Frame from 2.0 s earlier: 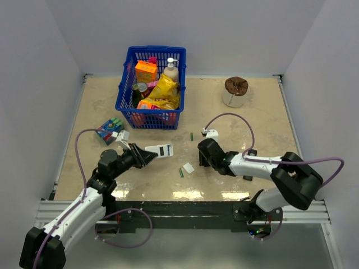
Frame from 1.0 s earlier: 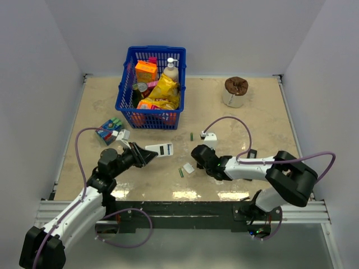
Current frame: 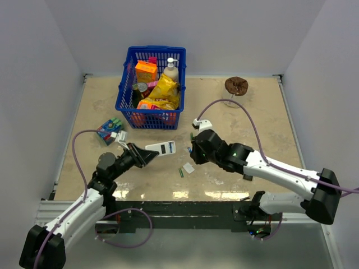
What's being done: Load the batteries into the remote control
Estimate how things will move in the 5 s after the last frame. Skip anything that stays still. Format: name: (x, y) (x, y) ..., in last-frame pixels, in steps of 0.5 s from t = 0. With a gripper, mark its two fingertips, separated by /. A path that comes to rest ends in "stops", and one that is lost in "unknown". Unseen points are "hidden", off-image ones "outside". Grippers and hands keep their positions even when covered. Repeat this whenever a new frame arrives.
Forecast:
blue battery: (190, 150) (177, 148) (177, 145) (176, 144) (174, 142) (174, 141) hidden hidden hidden (178, 144) (179, 145)
robot's right gripper: (192, 155)/(193, 154) (180, 152)/(181, 151) (180, 150)/(180, 149) (179, 147)/(179, 146) (177, 146)/(178, 146) (176, 145)/(177, 144) (174, 143)/(177, 142) (173, 143)/(180, 140) (184, 138)/(195, 127) (183, 153)/(188, 136) (180, 153)/(183, 136)

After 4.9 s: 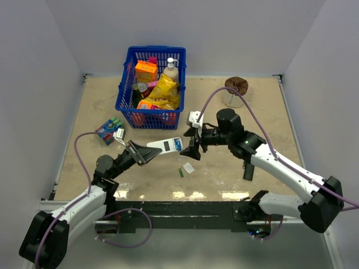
blue battery: (179, 145) (179, 145) (179, 145) (179, 144) (176, 140) (175, 137) (176, 138) (177, 140) (176, 138) (178, 142) (179, 143)
robot's right gripper: (180, 153)/(183, 136) (179, 153)/(182, 137) (178, 152)/(181, 139) (179, 151)/(181, 142) (177, 148)/(178, 143) (175, 146)/(177, 144) (175, 148)/(177, 147) (173, 150)/(174, 149) (172, 148)/(172, 147) (169, 143)/(170, 140) (168, 141)/(173, 135)

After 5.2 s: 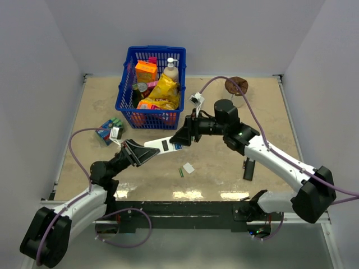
white remote control: (163, 146) (163, 146) (163, 146) (163, 146) (162, 144) (160, 142) (160, 143) (159, 147) (155, 152) (155, 154) (157, 155)
blue battery: (178, 143) (178, 143) (178, 143) (177, 143) (176, 140) (174, 138) (173, 141) (171, 145) (167, 150) (166, 153) (168, 154)
robot's left gripper: (160, 149)/(159, 149) (159, 149)/(159, 149) (159, 149)/(158, 149) (159, 149)/(158, 149) (159, 147)/(158, 148) (159, 145)/(159, 146) (160, 144)/(161, 144) (152, 152)/(154, 151) (150, 155)/(152, 155) (152, 157)/(154, 156) (153, 158)/(155, 158)
robot's right gripper: (170, 140)/(176, 133) (175, 141)/(181, 135) (176, 145)/(180, 140) (177, 147)/(179, 143) (176, 145)/(177, 143) (172, 140)/(179, 135) (187, 132)/(202, 124) (189, 162)/(200, 156) (186, 172)/(190, 169) (182, 171)/(184, 169) (185, 170)/(186, 169)

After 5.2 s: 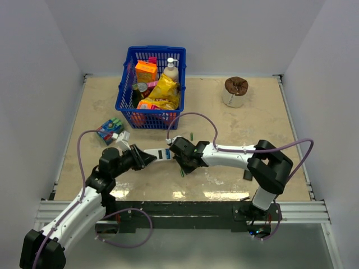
white remote control: (158, 155) (157, 155) (157, 155) (156, 155) (157, 151) (159, 146) (160, 140) (158, 137) (155, 136) stops
blue battery: (169, 154) (169, 154) (168, 153) (168, 153) (169, 147) (171, 141) (173, 135) (173, 132) (170, 130) stops
white battery cover: hidden hidden hidden (189, 169) hidden hidden (175, 129) (172, 131) (168, 135) stops
robot's left gripper: (154, 157)/(156, 157) (156, 158)/(157, 157) (155, 155)/(157, 155) (152, 158)/(154, 157) (151, 157)/(153, 157) (153, 154)/(155, 154) (157, 143)/(157, 144) (155, 141)/(154, 141) (152, 140)/(151, 140) stops
robot's right gripper: (187, 169)/(187, 169) (186, 163)/(186, 163) (186, 169)/(189, 167) (183, 169)/(186, 167) (184, 170)/(186, 169) (184, 165)/(184, 165) (174, 136)/(174, 136) (168, 133)/(168, 133) (165, 136)/(165, 136) (165, 135)/(165, 135) (167, 130)/(167, 130)

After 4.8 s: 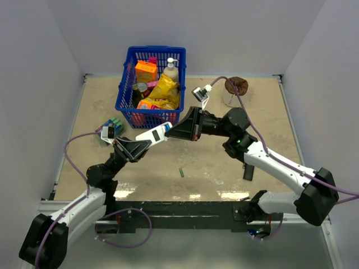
white battery cover: (165, 134) (167, 132) (168, 134) (168, 134) (168, 134) (169, 134) (170, 133) (171, 132) (173, 132) stops
robot's right gripper: (165, 133)/(165, 133) (168, 131)/(168, 131) (168, 134)/(168, 134) (169, 134)/(169, 134) (170, 134)/(170, 134) (170, 135)/(170, 135) (172, 133)/(172, 133) (174, 130)/(174, 130) (176, 131)/(176, 131) (179, 132)/(179, 132) (179, 132)/(180, 132)

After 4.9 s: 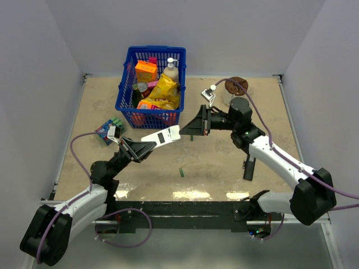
white remote control: (161, 137) (161, 138) (160, 138) (159, 139) (160, 140) (161, 144) (158, 156) (158, 160) (159, 160) (166, 151) (169, 141)
blue battery: hidden hidden hidden hidden (175, 136) (175, 142) (170, 156) (170, 160) (172, 160) (180, 151) (185, 140)
white battery cover: (175, 132) (175, 132) (175, 132) (176, 135) (192, 156) (200, 148) (199, 147) (199, 147) (199, 145) (198, 133) (190, 131)
robot's left gripper: (157, 143)/(156, 142) (157, 143)/(156, 143) (157, 143)/(155, 143) (156, 143)/(154, 143) (156, 144)/(155, 144) (157, 146)/(159, 146) (155, 158)/(157, 158) (155, 162)/(157, 162) (157, 162)/(159, 161) (164, 153)/(165, 152) (166, 142)/(166, 141)
robot's right gripper: (179, 132)/(179, 132) (179, 131)/(180, 132) (179, 132)/(180, 132) (179, 132)/(181, 132) (181, 133)/(184, 133) (200, 145)/(209, 144) (203, 151)/(212, 151) (200, 147)/(205, 148) (205, 146)/(205, 146) (206, 126)/(206, 126) (193, 127)/(193, 127)

